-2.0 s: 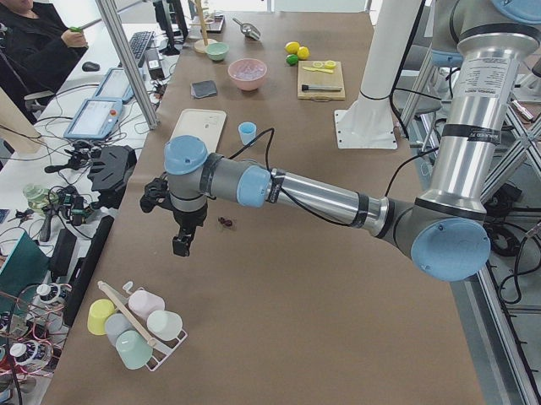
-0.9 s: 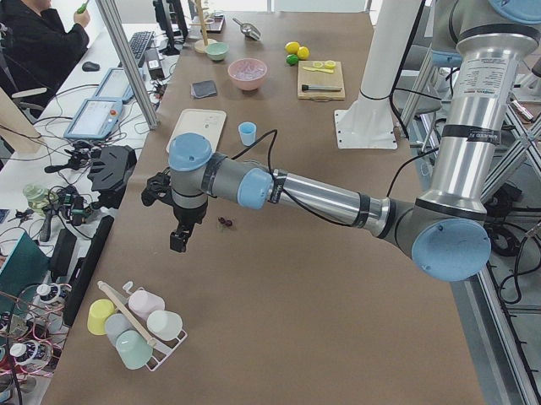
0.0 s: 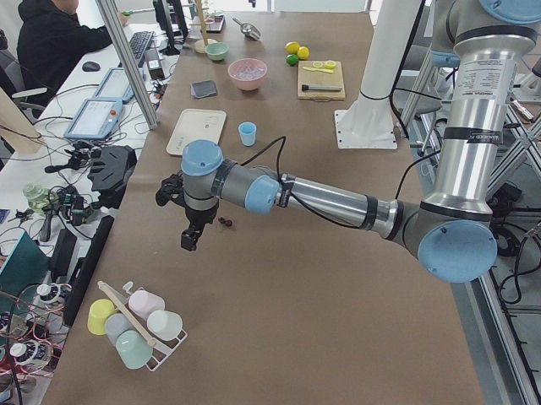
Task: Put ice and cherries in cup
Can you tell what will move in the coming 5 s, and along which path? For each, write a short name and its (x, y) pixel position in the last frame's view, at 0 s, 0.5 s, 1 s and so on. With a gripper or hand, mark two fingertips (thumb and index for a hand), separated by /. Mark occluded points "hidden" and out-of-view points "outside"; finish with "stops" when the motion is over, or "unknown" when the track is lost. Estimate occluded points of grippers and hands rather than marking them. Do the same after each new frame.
clear ice cube: (249, 76) (249, 76) (249, 76) (249, 76) (249, 76) (249, 76) (248, 75) (248, 74) (248, 72) (245, 80) (239, 94)
robot's left gripper: (192, 248)/(208, 224) (189, 245)/(205, 222) (182, 248)/(198, 224) (181, 251)/(198, 228) (182, 252)/(198, 229) (181, 252)/(198, 229) (180, 257)/(196, 233) stops
robot's right gripper: (250, 12)/(247, 7) (244, 42)/(240, 37) (244, 68)/(240, 61) (246, 75)/(242, 68) (247, 79)/(243, 71) (247, 80)/(243, 73) (247, 80)/(243, 73) (247, 80)/(244, 75) (246, 79)/(245, 76) (242, 72)/(241, 69) (235, 81)/(234, 78)

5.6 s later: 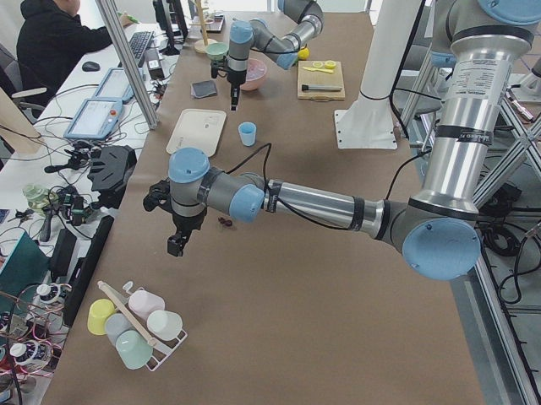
clear ice cube: (233, 110) (243, 123) hidden hidden hidden hidden hidden hidden hidden hidden hidden
robot's right gripper: (231, 110)/(231, 106) (240, 124)/(240, 120) (242, 128)/(242, 123) (232, 108)/(229, 96) (249, 70)/(240, 61) (255, 67)/(244, 59) (250, 67)/(243, 61) (249, 74)/(243, 69) (252, 79)/(245, 74) stops

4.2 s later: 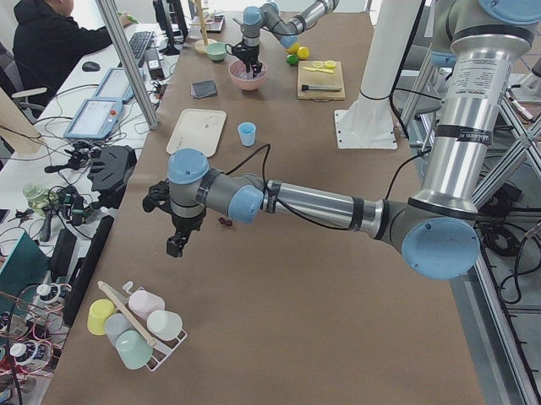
clear ice cube: (253, 75) (253, 75) (249, 85) (242, 100) (239, 113) (244, 123) hidden hidden hidden hidden hidden
robot's right gripper: (252, 79)/(246, 74) (251, 79)/(247, 75) (249, 74)/(246, 72) (239, 90)/(237, 87) (236, 117)/(235, 113) (243, 129)/(242, 125) (243, 128)/(241, 118) (235, 90)/(231, 81) (238, 71)/(235, 68) (243, 73)/(239, 69) (245, 79)/(241, 74)

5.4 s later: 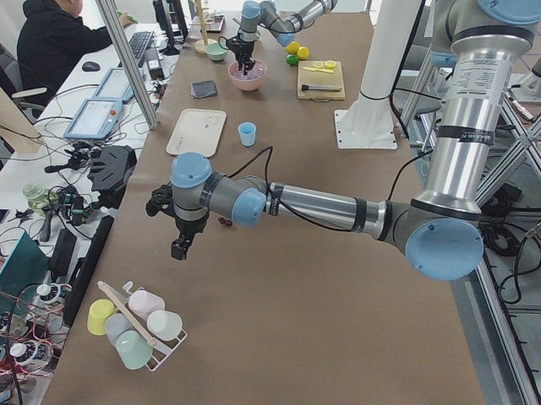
clear ice cube: (243, 75) (243, 75) (242, 74) (241, 73) (239, 72) (239, 96) (242, 115) (245, 124) (247, 127) hidden hidden
robot's left gripper: (183, 257)/(198, 233) (184, 259)/(200, 235) (185, 259)/(200, 235) (185, 259)/(200, 235) (184, 259)/(200, 235) (187, 251)/(203, 229) (190, 244)/(206, 223) (191, 245)/(208, 224) (192, 245)/(209, 224) (200, 221)/(216, 202) (213, 207)/(226, 190)
robot's right gripper: (243, 77)/(238, 72) (243, 79)/(238, 74) (244, 80)/(239, 75) (243, 79)/(240, 76) (240, 74)/(237, 71) (235, 93)/(233, 90) (241, 118)/(240, 114) (243, 126)/(241, 122) (245, 128)/(243, 123) (244, 120)/(238, 108) (242, 55)/(237, 47)

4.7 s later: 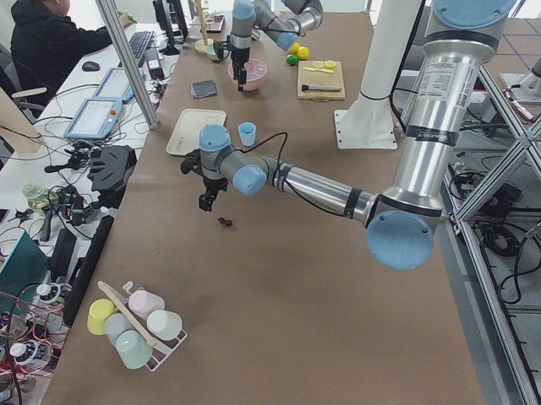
hand on the right: (128, 16)/(133, 21) (128, 16)/(133, 21) (128, 16)/(133, 21) (120, 18)/(125, 22) (105, 21)/(111, 23) (101, 22)/(107, 24) stops
robot's left gripper: (209, 210)/(223, 192) (213, 215)/(226, 199) (213, 230)/(226, 214) (221, 230)/(229, 218) (220, 223)/(222, 220) (217, 190)/(218, 187) (229, 143)/(230, 140) (242, 124)/(243, 122) (249, 123)/(250, 121) (246, 129)/(250, 118) (232, 141)/(237, 123)
robot's right gripper: (239, 91)/(234, 80) (250, 30)/(243, 23) (266, 2)/outside outside outside outside outside stops

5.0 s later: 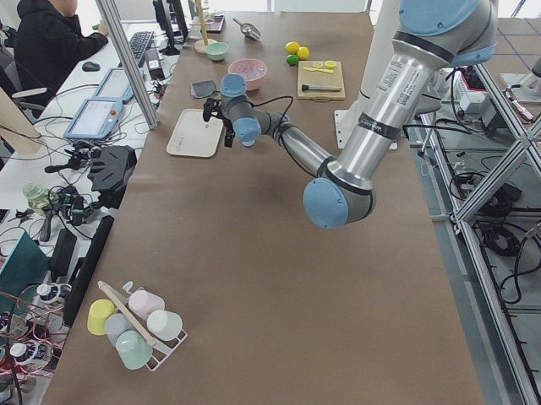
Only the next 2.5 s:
robot's left gripper: (232, 142)/(237, 124) (221, 199)/(227, 176) (229, 240)/(235, 213) (219, 256)/(224, 228) (208, 264)/(214, 235) (204, 274)/(211, 246)

